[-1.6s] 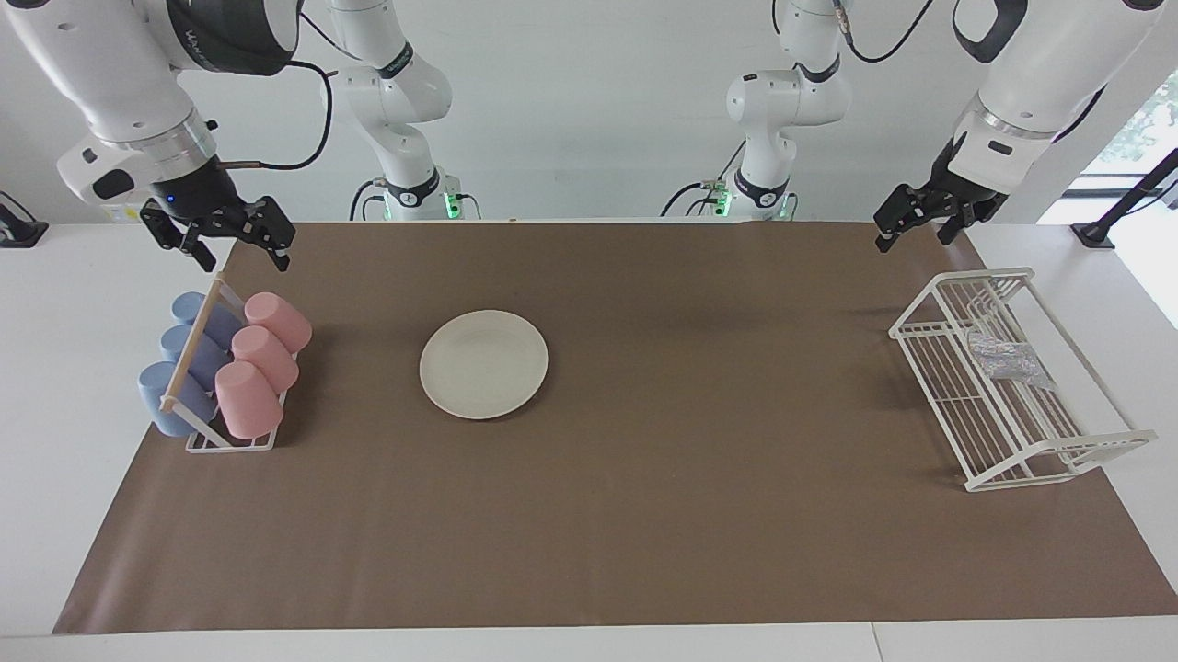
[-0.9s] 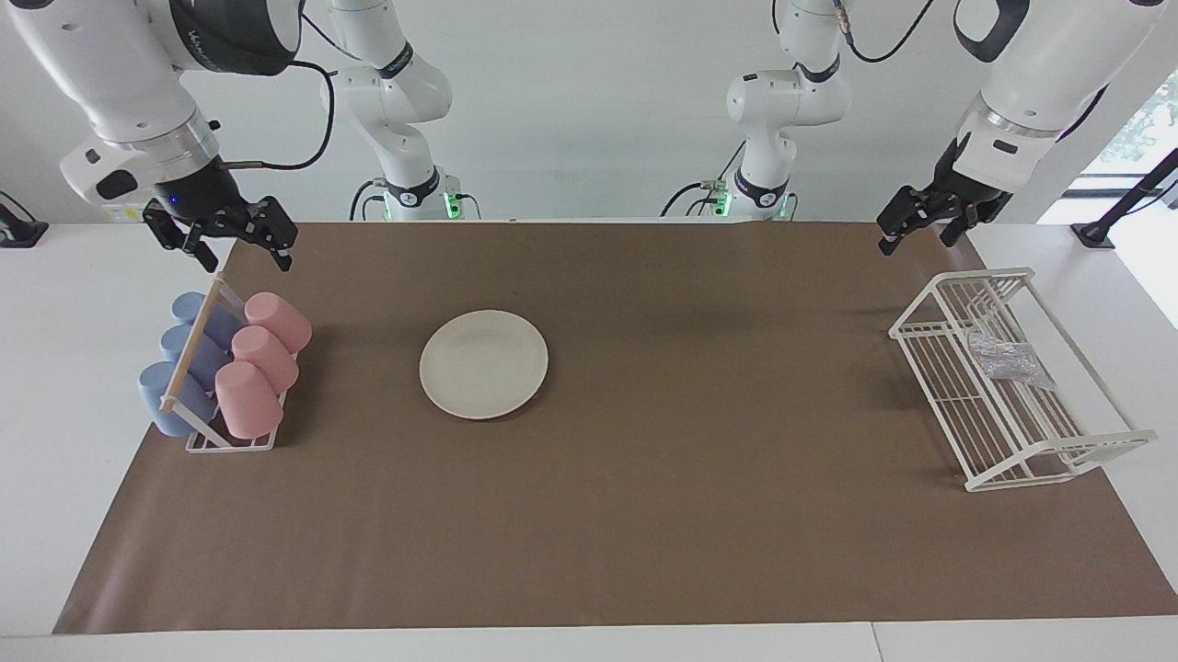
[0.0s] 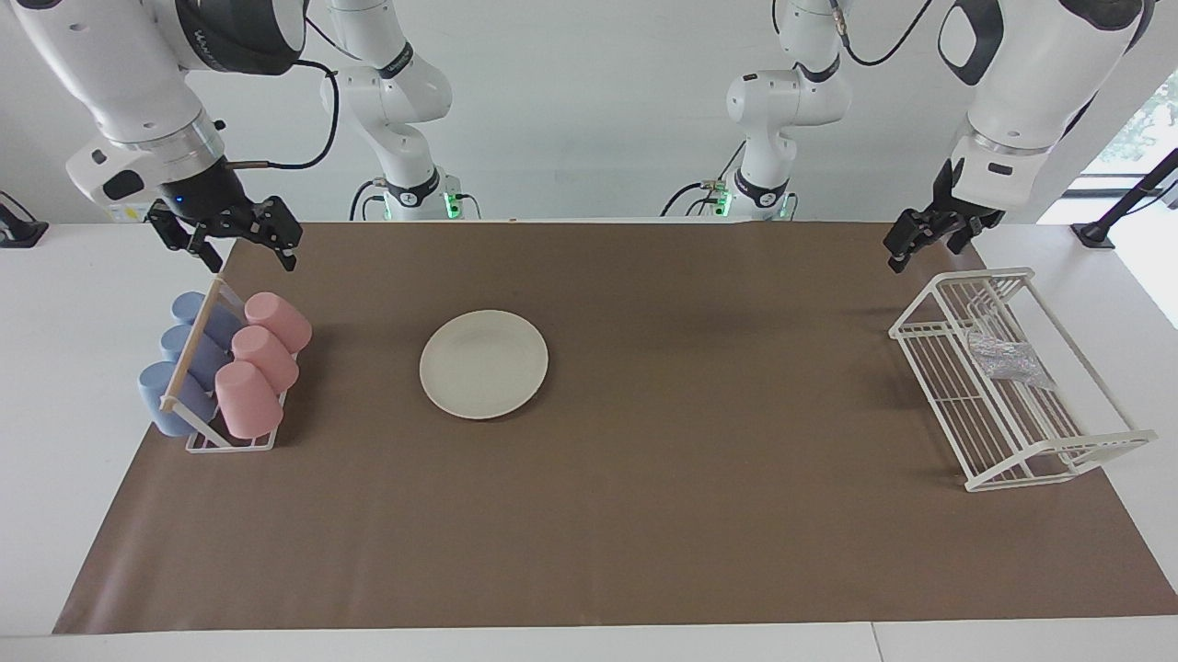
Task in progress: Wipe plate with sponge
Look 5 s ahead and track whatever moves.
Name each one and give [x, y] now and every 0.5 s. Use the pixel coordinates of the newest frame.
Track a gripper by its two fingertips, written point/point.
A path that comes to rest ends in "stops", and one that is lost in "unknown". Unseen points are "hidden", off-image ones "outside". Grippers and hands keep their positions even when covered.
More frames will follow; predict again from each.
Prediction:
silver mesh sponge: [1009, 360] [1009, 360] [1009, 360] [1009, 360] [1009, 360] [1015, 364] [1036, 361] [972, 332] [837, 290] [738, 271] [681, 262]
robot's left gripper: [900, 266]/[954, 249] [942, 322]/[1003, 292] [949, 365]/[1011, 336] [955, 371]/[1014, 342] [968, 369]/[1011, 349] [990, 363]/[993, 361] [1009, 357]/[1011, 355] [954, 315]/[956, 313] [846, 278]/[848, 277] [758, 256]/[759, 256] [701, 246]/[701, 247]
robot's right gripper: [220, 268]/[289, 267] [220, 268]/[289, 267] [224, 268]/[292, 269] [228, 264]/[291, 273] [315, 253]/[366, 277] [378, 241]/[413, 277] [444, 232]/[461, 273] [483, 227]/[493, 268] [492, 228]/[501, 270] [491, 224]/[501, 267] [531, 233]/[546, 280]

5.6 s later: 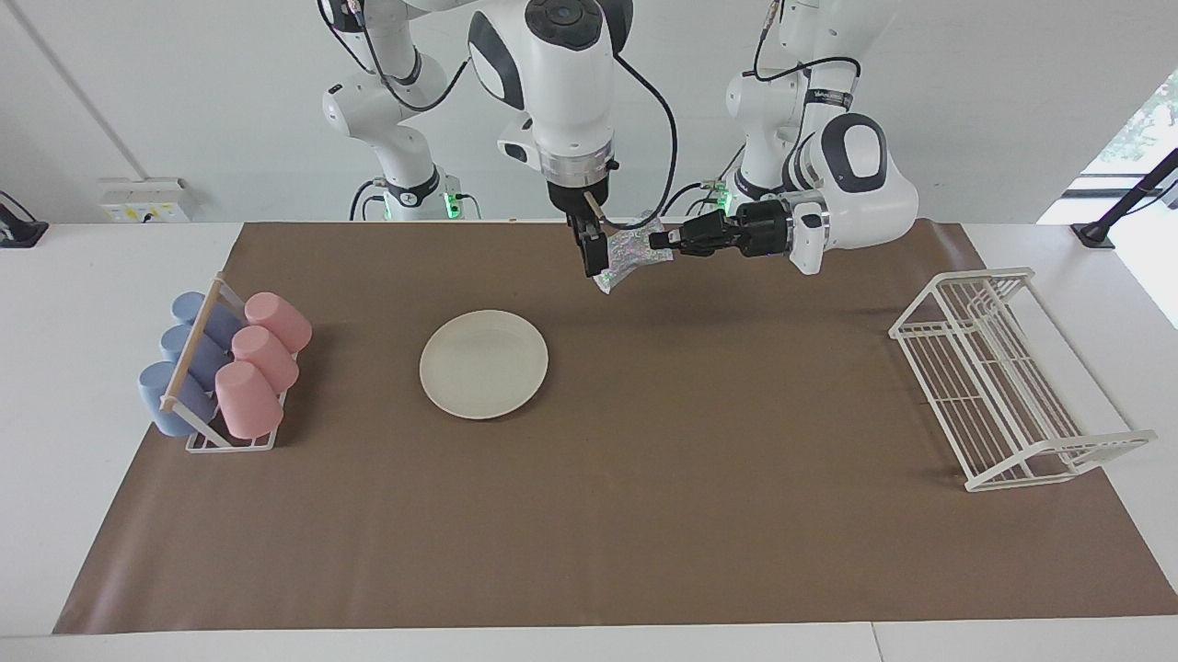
silver mesh sponge: [631, 256] [626, 256] [626, 256] [626, 256] [626, 257] [624, 259] [592, 280] [538, 324] [511, 341] [486, 349] [486, 349]
robot's left gripper: [654, 241]/[654, 242] [653, 242]/[652, 242] [652, 241]/[652, 242] [652, 241]/[651, 242] [651, 241]/[651, 242] [646, 236]/[644, 244] [657, 229]/[651, 251] [702, 251]/[705, 268] [770, 260]/[796, 268] [850, 255]/[901, 249] [873, 235]/[933, 228]
robot's right gripper: [576, 227]/[593, 274] [603, 228]/[620, 272] [612, 227]/[629, 272] [616, 243]/[631, 284] [619, 256]/[626, 274] [621, 266]/[623, 271] [599, 282]/[601, 287] [526, 337]/[528, 341] [508, 350]/[510, 354] [491, 357]/[493, 361] [455, 368]/[457, 371]

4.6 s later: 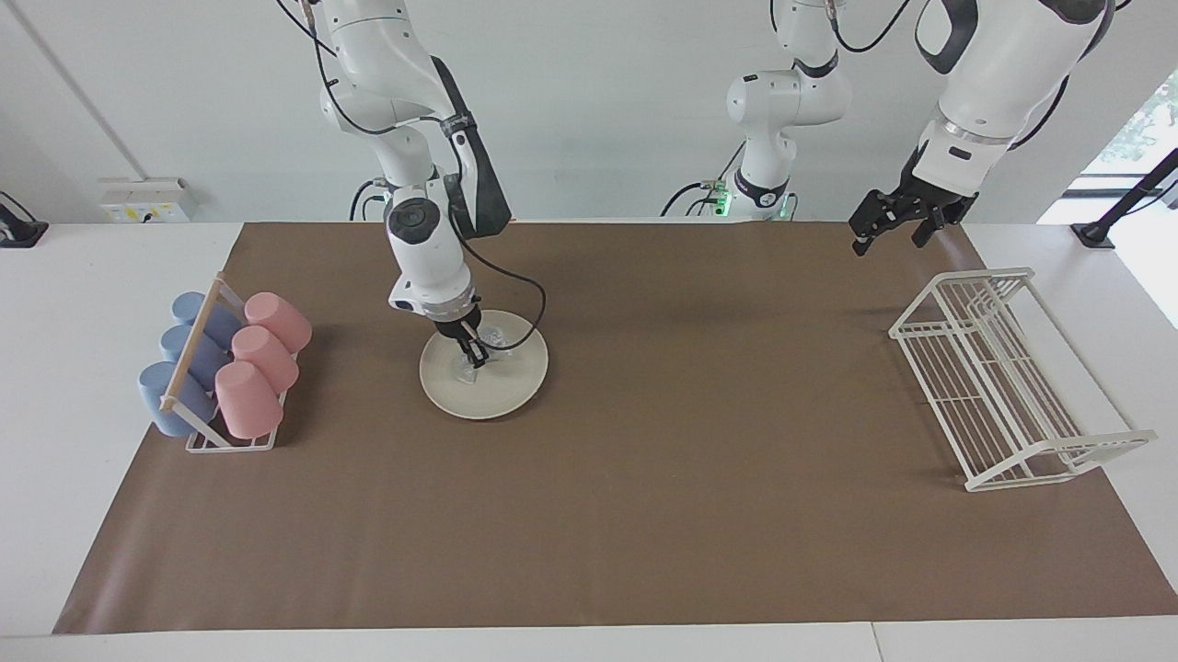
silver mesh sponge: [479, 351] [489, 348] [502, 345] [491, 352] [462, 362] [492, 356] [517, 351] [531, 316] [559, 288] [585, 279] [587, 279]
robot's left gripper: [862, 248]/[917, 240] [872, 240]/[932, 233] [864, 240]/[923, 235] [853, 240]/[910, 234] [845, 246]/[900, 240] [846, 249]/[902, 243] [852, 256]/[907, 250] [829, 254]/[882, 252] [762, 236]/[798, 248] [697, 229]/[715, 257] [646, 223]/[653, 261]
robot's right gripper: [476, 362]/[479, 366] [457, 367]/[459, 371] [510, 352]/[512, 356] [491, 361]/[493, 364] [453, 373]/[455, 376] [490, 365]/[492, 369] [511, 358]/[513, 362] [521, 335]/[524, 339] [558, 296]/[560, 300] [588, 286]/[589, 290] [583, 289]/[584, 294]

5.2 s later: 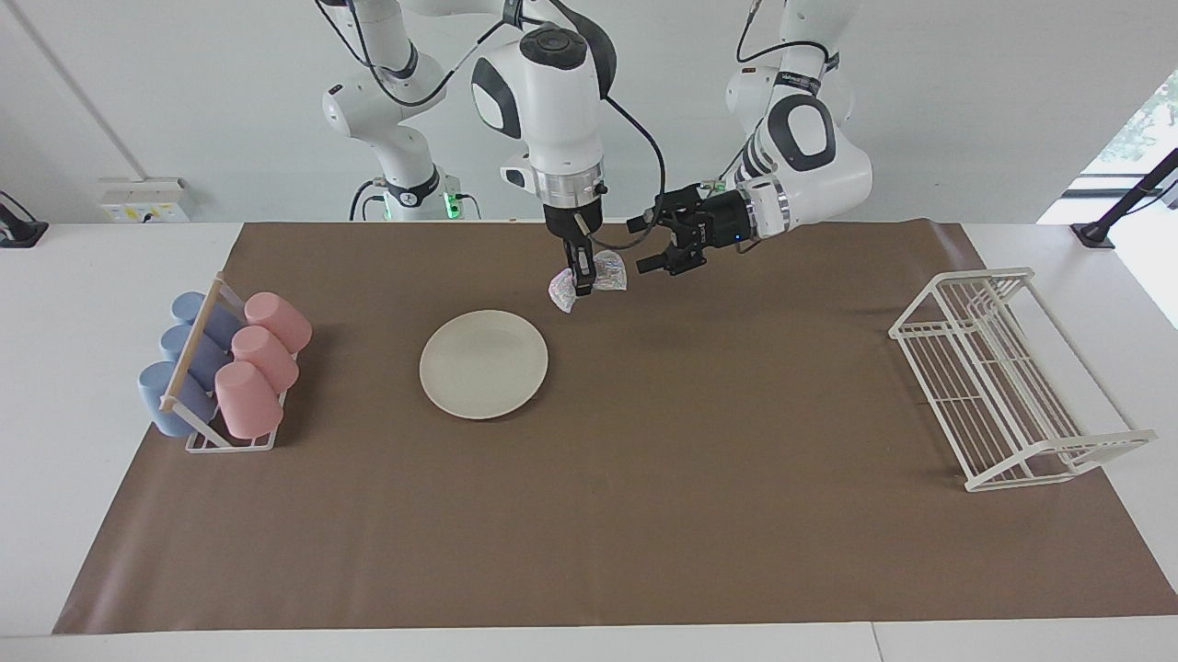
silver mesh sponge: [587, 279] [587, 279] [587, 281] [587, 281] [592, 285] [624, 288] [685, 280] [763, 280] [858, 291] [939, 305] [987, 327]
robot's left gripper: [630, 228]/[638, 266] [606, 241]/[615, 278] [600, 258]/[604, 270] [602, 263]/[603, 265] [605, 264]/[606, 267] [633, 267]/[634, 269] [694, 253]/[696, 255] [765, 249]/[768, 249] [850, 264]/[854, 263] [944, 287]/[948, 286] [995, 307]/[999, 306]
robot's right gripper: [583, 290]/[584, 294] [583, 290]/[584, 295] [583, 290]/[584, 295] [583, 290]/[584, 295] [574, 278]/[582, 308] [499, 280]/[522, 318] [359, 251]/[404, 277] [263, 251]/[325, 260] [250, 253]/[316, 255] [242, 269]/[311, 265] [231, 269]/[299, 266]

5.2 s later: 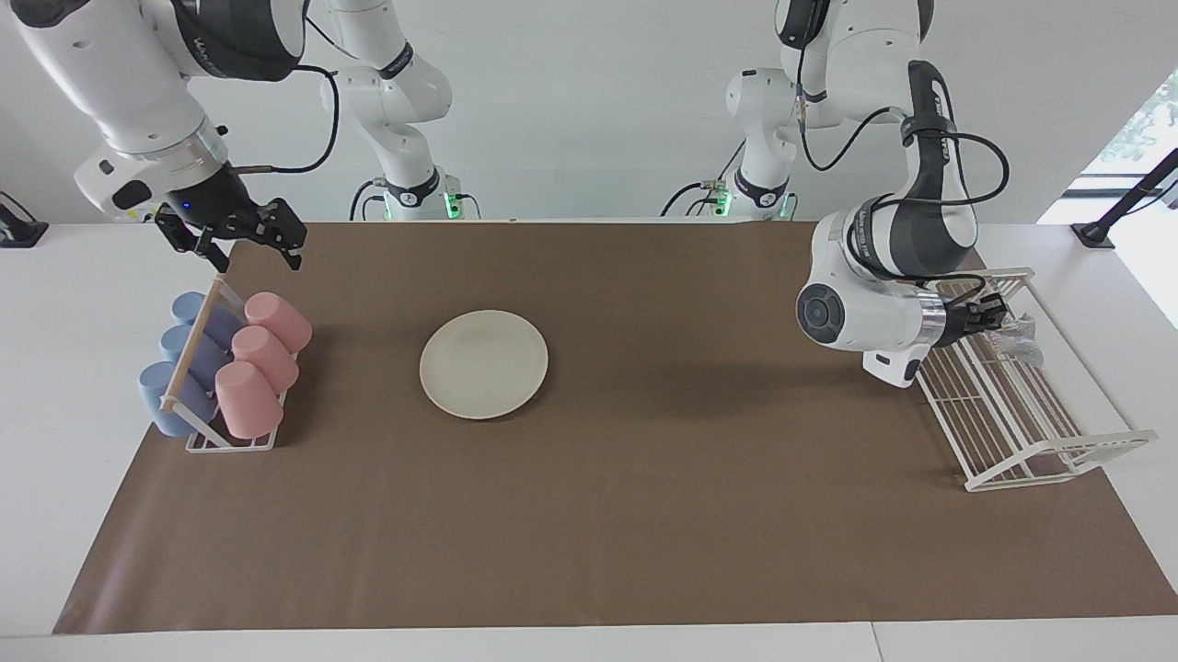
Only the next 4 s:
robot's left gripper: [992, 325]/[996, 323] [992, 335]/[995, 333] [984, 343]/[988, 341] [966, 354]/[998, 336] [936, 363]/[989, 333] [912, 337]/[967, 301] [908, 264]/[962, 240] [875, 221]/[931, 211] [867, 252]/[921, 242]

